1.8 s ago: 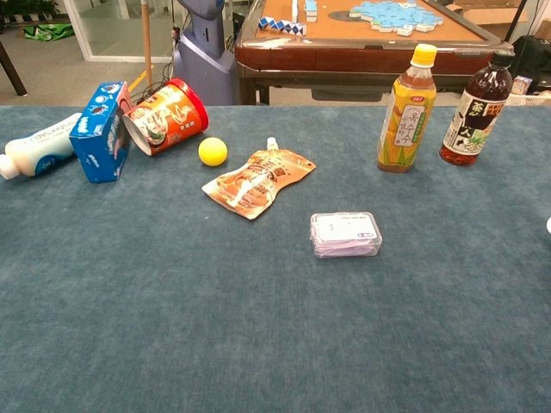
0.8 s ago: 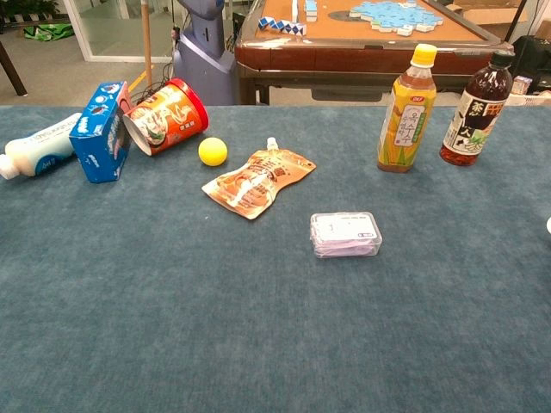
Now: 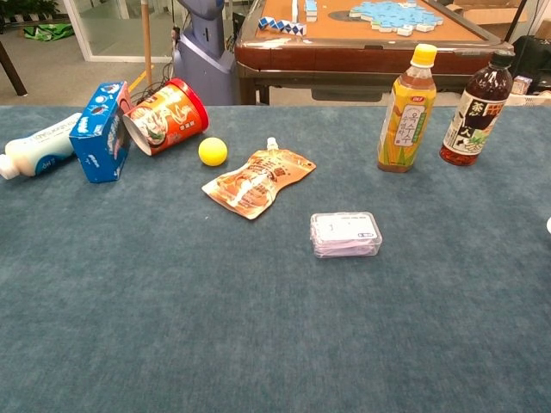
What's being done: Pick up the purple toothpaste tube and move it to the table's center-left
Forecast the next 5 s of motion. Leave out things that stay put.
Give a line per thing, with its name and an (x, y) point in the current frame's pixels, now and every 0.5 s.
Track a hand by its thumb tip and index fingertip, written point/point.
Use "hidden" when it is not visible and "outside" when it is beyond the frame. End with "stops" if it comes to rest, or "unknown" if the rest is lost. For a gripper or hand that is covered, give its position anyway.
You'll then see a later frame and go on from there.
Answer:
purple toothpaste tube: (549, 225) (542, 253) (508, 281) (506, 275) (494, 276) (489, 280) (486, 283) (478, 271) (466, 255) stops
right robot hand: outside outside (505, 270)/(467, 225) (518, 274)/(481, 235) (512, 284)/(474, 241) (516, 296)/(468, 232) (521, 304)/(471, 229) (515, 287)/(474, 216) (499, 264)/(460, 196) (491, 275)/(451, 209) (464, 271)/(441, 233)

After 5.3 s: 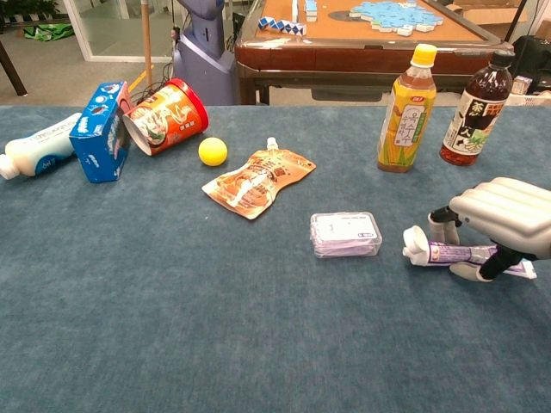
purple toothpaste tube: (467, 256) (460, 252) (422, 208) (350, 189) (298, 190) (273, 193) (262, 195) (252, 194) (246, 187) (240, 178) (239, 171)
right robot hand: (450, 268)/(436, 244) (441, 259)/(426, 232) (405, 217)/(384, 191) (333, 198)/(309, 176) (283, 200)/(262, 179) (259, 203)/(241, 183) (247, 204)/(229, 184) (236, 203)/(220, 183) (231, 196)/(214, 173) (227, 187)/(213, 168) (226, 179)/(215, 161)
left robot hand: outside outside (0, 181)/(23, 102) (36, 192)/(99, 113) (72, 219)/(152, 145) (100, 231)/(184, 159) (107, 241)/(189, 170) (107, 242)/(189, 171) (103, 245)/(185, 170) (97, 247)/(179, 170) (90, 247)/(172, 172)

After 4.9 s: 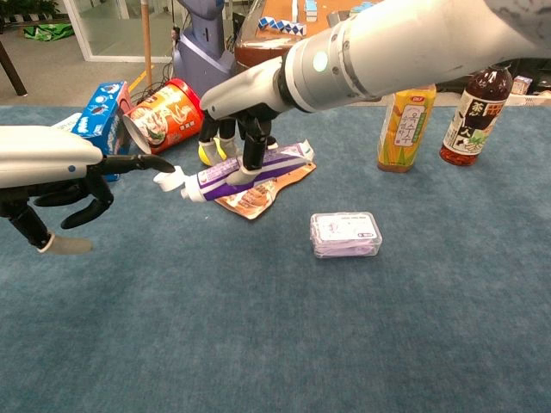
purple toothpaste tube: (239, 173) (238, 165) (233, 160) (242, 146) (205, 167) (133, 180) (82, 174) (69, 176) (64, 175) (94, 195) (178, 258)
right robot hand: (226, 181)/(215, 163) (225, 170)/(214, 152) (218, 163)/(208, 145) (232, 149)/(223, 127) (193, 166)/(190, 141) (118, 179)/(123, 151) (66, 171)/(77, 146) (51, 170)/(64, 145) (44, 168)/(59, 144) (76, 193)/(86, 168) (166, 261)/(156, 237)
left robot hand: (91, 247)/(174, 170) (87, 250)/(164, 180) (87, 244)/(160, 179) (40, 179)/(94, 94) (0, 77)/(44, 64) (3, 14)/(67, 16) (26, 0)/(103, 22) (62, 1)/(117, 30) (71, 7)/(123, 35) (68, 15)/(115, 37) (36, 30)/(85, 46)

